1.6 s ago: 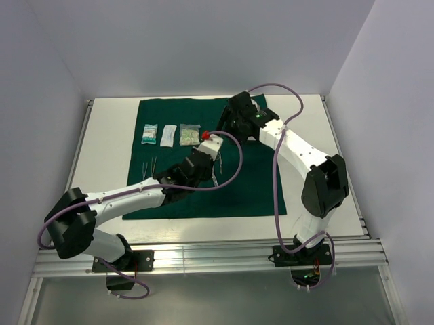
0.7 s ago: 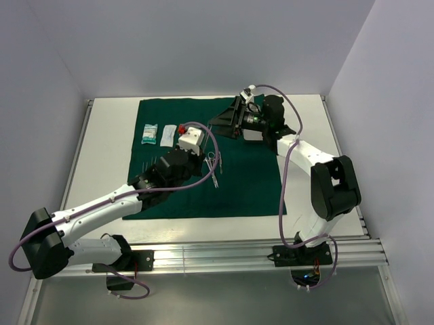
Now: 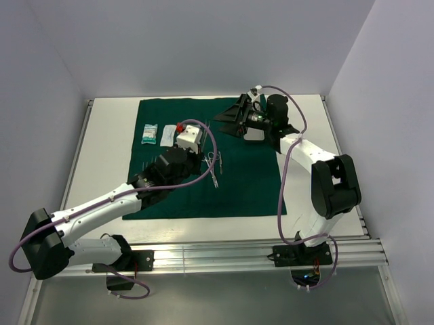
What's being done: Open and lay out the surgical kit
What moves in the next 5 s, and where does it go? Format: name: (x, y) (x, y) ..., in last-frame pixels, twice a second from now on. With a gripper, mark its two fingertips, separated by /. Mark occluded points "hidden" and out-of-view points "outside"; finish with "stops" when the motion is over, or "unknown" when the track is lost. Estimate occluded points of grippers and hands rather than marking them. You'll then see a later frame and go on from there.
steel tweezers: (205, 135) (208, 141) (209, 145) hidden hidden hidden (199, 142) (178, 153) (170, 161) hidden hidden
left gripper: (202, 144)/(205, 144) (204, 146)/(207, 147) (205, 147)/(208, 148) (205, 145)/(207, 145) (203, 141)/(205, 142) (203, 141)/(206, 142) (199, 143)/(202, 144) (176, 160)/(178, 161) (167, 170)/(170, 170) (165, 174)/(168, 174) (163, 175)/(166, 175)
right gripper: (213, 118)/(219, 130) (210, 126)/(214, 134) (206, 132)/(209, 138) (204, 135)/(207, 139) (203, 136)/(205, 139) (202, 136)/(204, 139) (199, 132)/(206, 141) (204, 130)/(217, 137) (206, 131)/(222, 137) stops

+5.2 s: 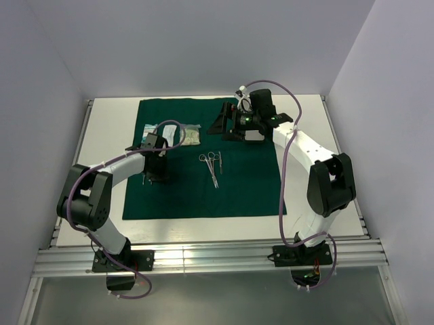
steel tweezers: (220, 162) (220, 162) (220, 162) (220, 162) (220, 162) (221, 162) (226, 158) (228, 138) (221, 140) stops
left gripper: (163, 176)/(165, 176) (162, 176)/(167, 176) (159, 162)/(167, 162) (163, 144)/(171, 144) (161, 143)/(170, 143) (162, 144)/(170, 144) (166, 146)/(175, 145) (190, 148)/(199, 142) (208, 150)/(215, 144) (212, 152)/(219, 146) (214, 152)/(219, 148)
right gripper: (207, 133)/(222, 139) (207, 133)/(222, 139) (208, 133)/(224, 139) (222, 143)/(231, 145) (218, 154)/(224, 154) (220, 155)/(223, 155) (225, 148)/(227, 148) (228, 125)/(230, 127) (221, 128)/(224, 130) (219, 129)/(221, 131) (219, 130)/(221, 132)

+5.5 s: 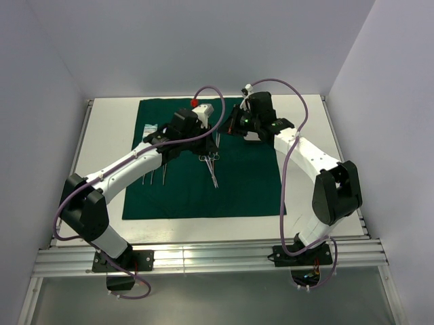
steel tweezers: (218, 143) (215, 144) (199, 152) (173, 161) (175, 166) (175, 169) stops
left gripper: (215, 151)/(218, 148) (212, 153)/(214, 151) (196, 161)/(198, 160) (171, 171)/(173, 171) (173, 175)/(175, 175) (173, 176)/(176, 176) (172, 176)/(176, 176) (172, 177)/(178, 177) (172, 168)/(180, 168) (166, 150)/(174, 148) (161, 144)/(169, 141)
right gripper: (218, 131)/(220, 133) (216, 130)/(222, 134) (212, 132)/(227, 138) (208, 132)/(227, 139) (208, 133)/(227, 139) (208, 133)/(227, 139) (208, 134)/(227, 140) (208, 134)/(227, 140) (209, 133)/(227, 140) (212, 150)/(226, 152) (210, 168)/(220, 167)

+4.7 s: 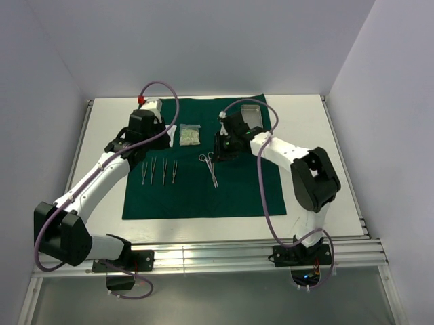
steel surgical scissors: (210, 168) (210, 168) (209, 168) (212, 167) (210, 164) (211, 163) (211, 161) (211, 158) stops
steel ring-handled forceps: (213, 169) (213, 169) (212, 168) (213, 165) (212, 161) (213, 160) (212, 158) stops
left gripper: (162, 145)/(170, 142) (160, 144)/(168, 141) (160, 144)/(169, 141) (161, 144)/(169, 141) (173, 151)/(180, 145) (189, 160)/(196, 156) (199, 155)/(204, 151) (200, 156)/(205, 152) stops
right gripper: (212, 160)/(222, 161) (208, 174)/(218, 173) (210, 174)/(216, 173) (215, 171)/(217, 171) (212, 163)/(214, 165) stops

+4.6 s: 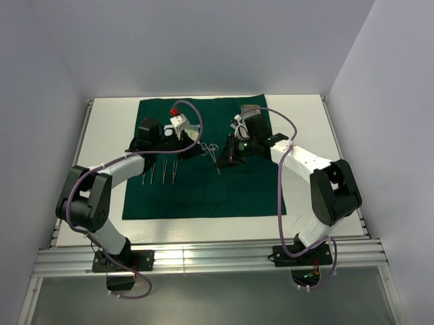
steel surgical scissors: (211, 158) (211, 157) (212, 155) (214, 157) (218, 162) (220, 165) (220, 164) (219, 166) (218, 170) (216, 161) (211, 158)
steel ring-handled forceps: (212, 156) (213, 154) (213, 152) (214, 152) (215, 152) (216, 152) (216, 151) (217, 149) (222, 142) (245, 136) (255, 139)
left gripper: (201, 154)/(204, 150) (203, 153)/(205, 150) (204, 152)/(206, 150) (206, 154)/(207, 152) (207, 157)/(208, 154) (207, 156)/(208, 153) (208, 153)/(208, 150) (208, 152)/(208, 149) (206, 159)/(206, 156) (205, 158)/(206, 155) (203, 163)/(203, 160)
right gripper: (214, 165)/(216, 167) (215, 162)/(217, 164) (215, 160)/(218, 162) (218, 161)/(220, 163) (221, 163)/(222, 165) (222, 161)/(224, 164) (222, 161)/(224, 163) (223, 159)/(225, 161) (228, 153)/(230, 155) (248, 147)/(249, 149) (256, 149)/(258, 151)

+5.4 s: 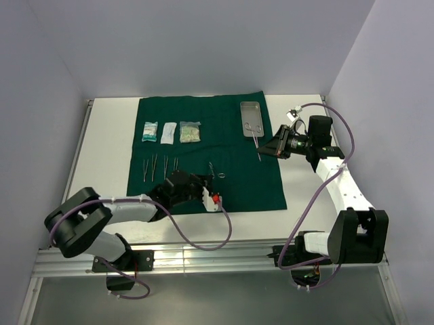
steel surgical scissors: (214, 173) (217, 171) (229, 171) (240, 174) (241, 175) (241, 175) (241, 175) (241, 175) (241, 175) hidden (241, 175)
steel ring-handled forceps: (254, 139) (254, 142) (256, 144) (256, 145) (250, 148) (241, 155) (221, 180) (221, 187) (221, 190) (220, 193) (226, 168)
left gripper: (212, 178)/(211, 175) (214, 181)/(212, 179) (228, 179)/(226, 177) (238, 178)/(235, 170) (221, 161)/(218, 153) (206, 145)/(202, 139) (207, 153)/(204, 149) (202, 171)/(203, 168) (205, 182)/(207, 179) (206, 185)/(208, 183) (207, 169)/(208, 166)
right gripper: (256, 150)/(257, 152) (256, 152)/(257, 154) (257, 154)/(259, 156) (258, 156)/(260, 158) (255, 158)/(257, 160) (250, 164)/(252, 166) (234, 183)/(236, 185) (233, 187)/(235, 190) (231, 190)/(233, 193) (227, 190)/(229, 195) (238, 173)/(248, 185)

